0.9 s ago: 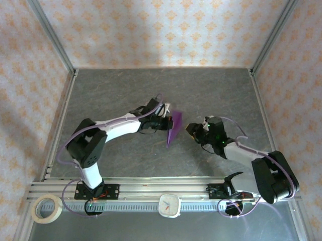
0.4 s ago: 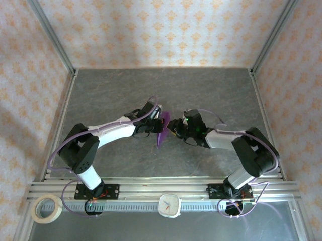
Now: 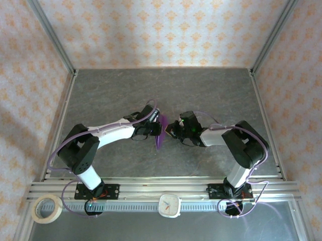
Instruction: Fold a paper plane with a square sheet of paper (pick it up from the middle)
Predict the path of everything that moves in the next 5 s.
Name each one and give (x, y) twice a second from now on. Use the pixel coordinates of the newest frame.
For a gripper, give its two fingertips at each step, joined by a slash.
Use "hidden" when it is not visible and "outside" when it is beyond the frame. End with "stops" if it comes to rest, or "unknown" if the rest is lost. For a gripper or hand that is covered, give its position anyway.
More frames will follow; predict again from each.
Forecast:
robot's left gripper: (156, 129)/(159, 130) (153, 131)/(159, 131) (154, 135)/(160, 135) (157, 138)/(161, 138) (159, 140)/(162, 140) (157, 136)/(158, 136) (154, 135)/(155, 135) (152, 135)/(154, 135) (150, 135)/(154, 135) (149, 134)/(155, 135) (149, 136)/(157, 136)
robot's right gripper: (165, 130)/(166, 130) (165, 131)/(165, 131) (165, 131)/(165, 131) (165, 131)/(165, 131) (166, 132)/(166, 132) (168, 129)/(171, 131) (175, 131)/(178, 133) (175, 131)/(178, 133) (175, 131)/(178, 134) (175, 130)/(178, 133) (179, 128)/(182, 131)

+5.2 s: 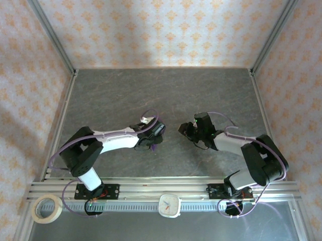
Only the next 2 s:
robot's left gripper: (150, 138)/(158, 136) (145, 133)/(155, 130) (109, 121)/(125, 115) (85, 118)/(102, 111) (90, 118)/(108, 113)
robot's right gripper: (179, 130)/(183, 132) (185, 123)/(189, 126) (214, 105)/(228, 112) (223, 110)/(236, 115) (221, 109)/(238, 115)

